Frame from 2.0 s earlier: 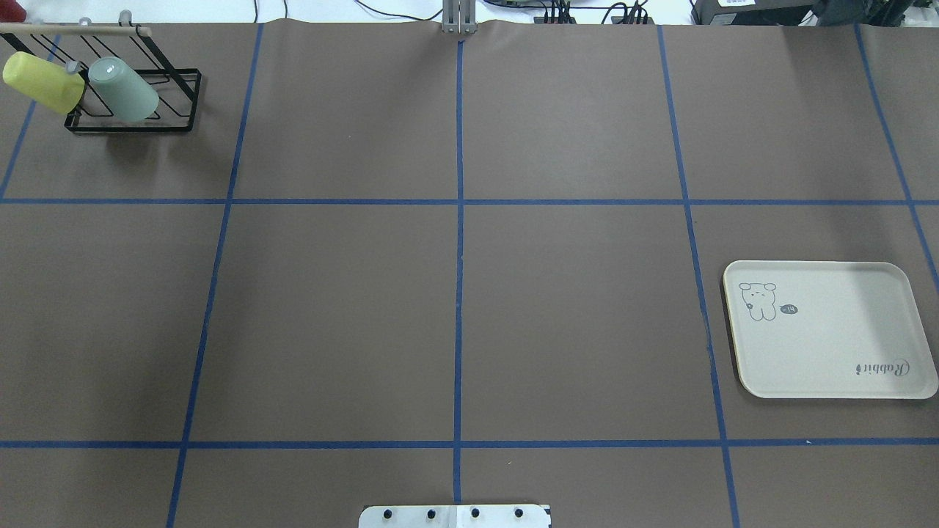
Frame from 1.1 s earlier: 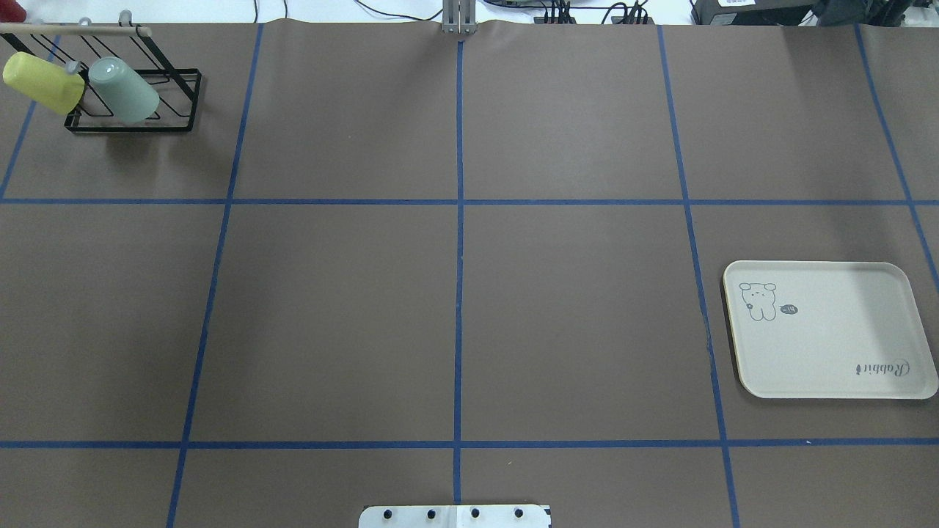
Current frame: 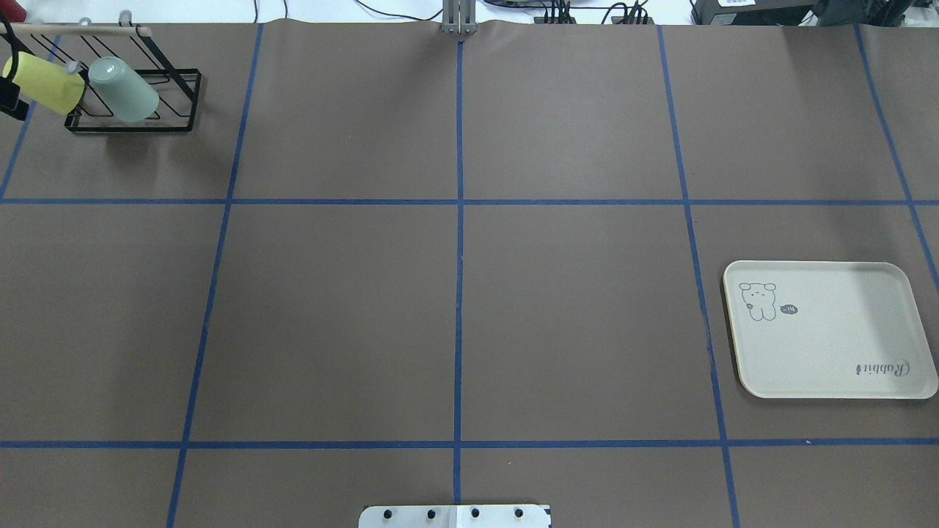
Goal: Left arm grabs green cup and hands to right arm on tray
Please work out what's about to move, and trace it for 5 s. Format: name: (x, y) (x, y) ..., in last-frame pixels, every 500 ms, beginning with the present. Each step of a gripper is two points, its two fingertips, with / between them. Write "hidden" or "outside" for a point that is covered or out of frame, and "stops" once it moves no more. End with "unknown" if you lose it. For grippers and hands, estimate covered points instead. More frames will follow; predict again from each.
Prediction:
robot's left gripper: outside/(21, 114) outside/(66, 91) (16, 71)/(85, 68) (40, 72)/(103, 67) (56, 81)/(116, 77) (72, 85)/(130, 80) (83, 82)/(140, 77) (91, 80)/(147, 75) stops

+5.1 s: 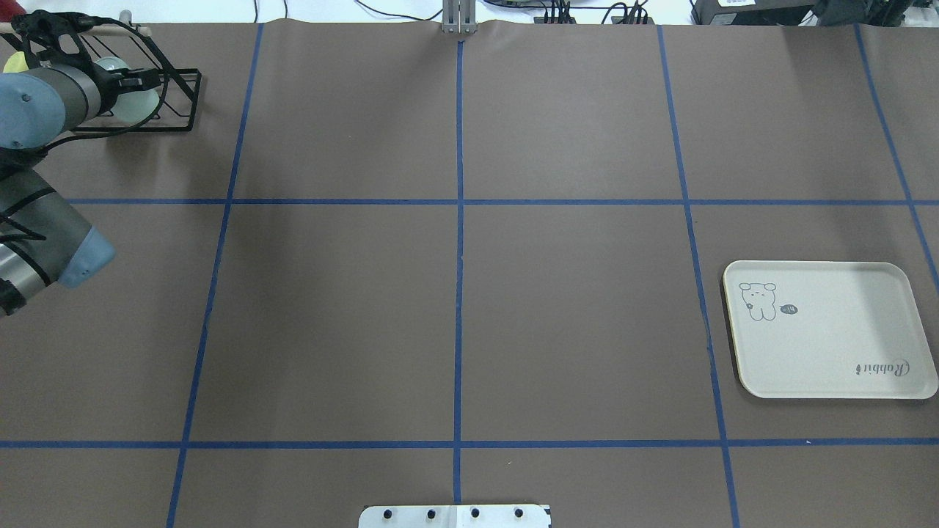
pale green cup: (123, 89) (120, 83) (116, 76) (113, 67) (108, 57) (102, 46) (85, 32) (69, 10) (83, 2) (116, 0) (197, 7)
robot's left gripper: (94, 76)/(148, 73) (96, 72)/(142, 70) (91, 59)/(132, 58) (89, 49)/(130, 47) (84, 38)/(125, 36) (74, 27)/(117, 25) (51, 8)/(95, 6) outside outside outside outside
robot's right gripper: outside outside outside outside outside outside outside outside outside (812, 41)/(862, 54) (690, 35)/(733, 65)

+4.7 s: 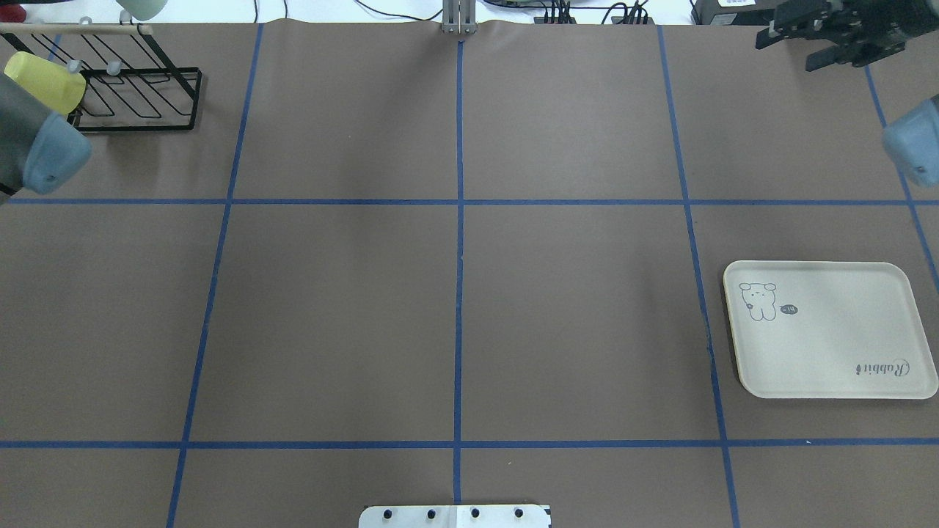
pale green cup: (139, 0) (241, 12) (301, 25) (336, 59) (349, 72) (354, 69) (371, 78) (388, 89) (390, 92) (397, 102) (406, 116)
robot's left gripper: outside (219, 5)/outside (287, 36)/outside (328, 82)/(340, 27) (341, 100)/(350, 37) (346, 102)/(350, 32) (370, 124)/(372, 54) (383, 130)/(386, 60) (384, 131)/(387, 61) (392, 143)/(396, 74) (401, 158)/(406, 89)
robot's right gripper: (758, 38)/(805, 59) (645, 34)/(685, 72) (565, 63)/(602, 106) (505, 105)/(544, 145) (476, 124)/(511, 160) (465, 111)/(496, 147) (449, 103)/(475, 137) (448, 103)/(473, 136) (445, 114)/(470, 144) stops

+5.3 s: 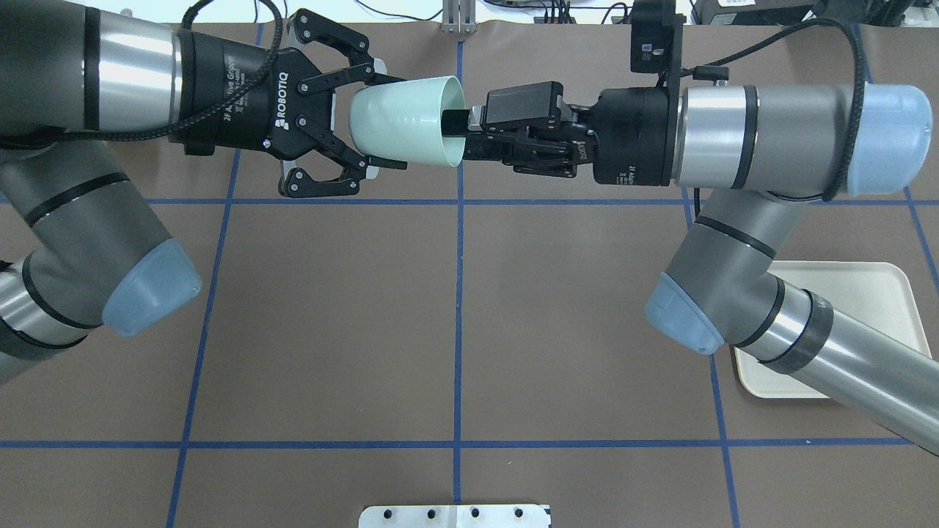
pale green cup: (409, 122) (416, 129) (420, 135) (419, 136) (419, 131) (420, 125) (436, 112) (479, 78) (547, 43) (623, 51) (698, 91)
robot's left gripper: (402, 161)/(408, 92) (409, 169)/(415, 99) (412, 174)/(419, 104) (412, 174)/(419, 106) (412, 175)/(419, 106) (400, 187)/(410, 89) (395, 183)/(404, 86) (389, 183)/(398, 88) (379, 172)/(396, 82) (353, 141)/(382, 65) (296, 69)/(332, 5)
robot's right gripper: (443, 121)/(463, 144) (445, 124)/(459, 141) (448, 126)/(462, 142) (450, 129)/(459, 139) (452, 130)/(455, 134) (454, 131)/(456, 133) (462, 114)/(463, 116) (503, 91)/(504, 92) (577, 38)/(578, 40) (648, 39)/(650, 39) (720, 75)/(722, 74)

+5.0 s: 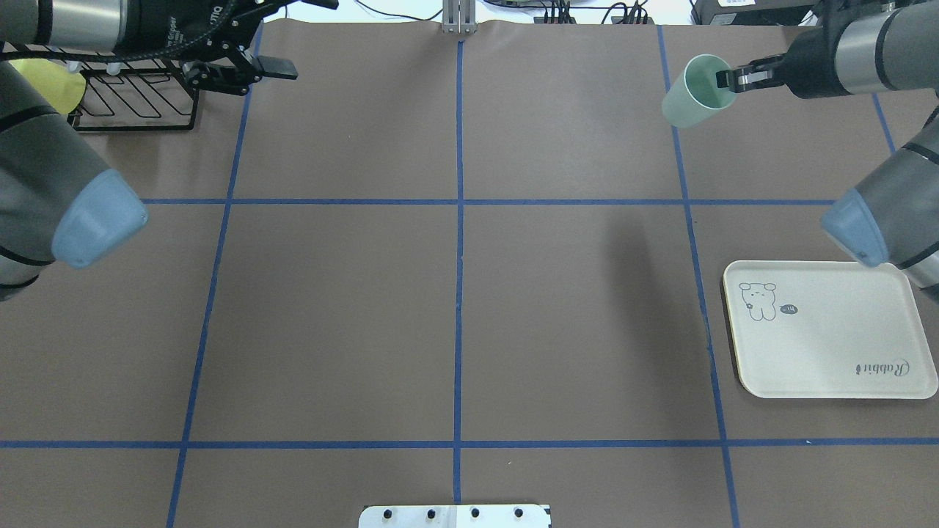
pale green cup: (698, 91) (765, 138) (832, 211) (854, 263) (848, 292) (840, 300) stops
robot's left gripper: (296, 69)/(332, 5) (200, 10)/outside outside (135, 1)/outside (132, 7)/outside (117, 25)/(180, 5) (109, 36)/(171, 19) (97, 51)/(159, 36) (46, 61)/(110, 50) outside/(8, 63) outside
robot's right gripper: (720, 75)/(722, 74) (788, 119)/(790, 118) (853, 195)/(855, 194) (879, 239)/(881, 238) (858, 276)/(860, 274) (852, 279)/(853, 278) (848, 284)/(856, 276) (850, 288)/(881, 257) (900, 248)/(935, 221) (911, 205)/outside outside

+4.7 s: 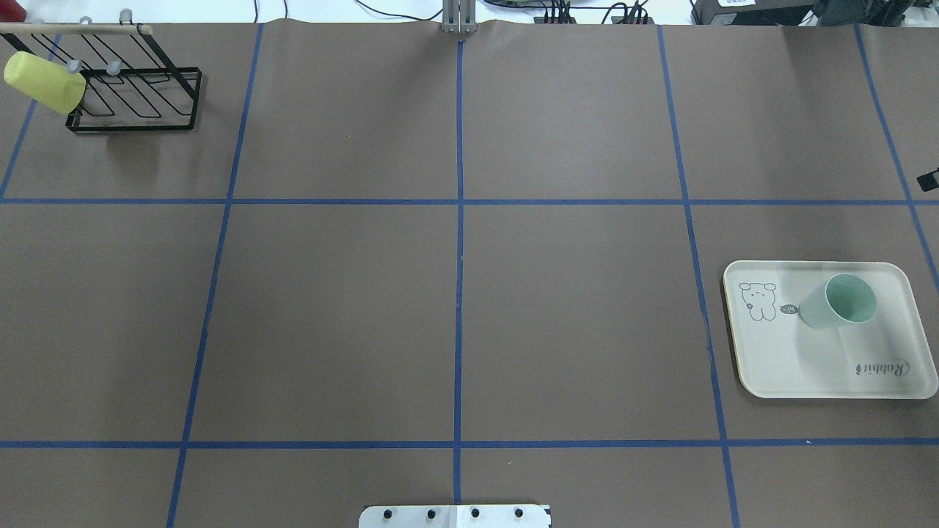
robot's right gripper: (925, 182)/outside outside outside outside outside outside outside outside stops

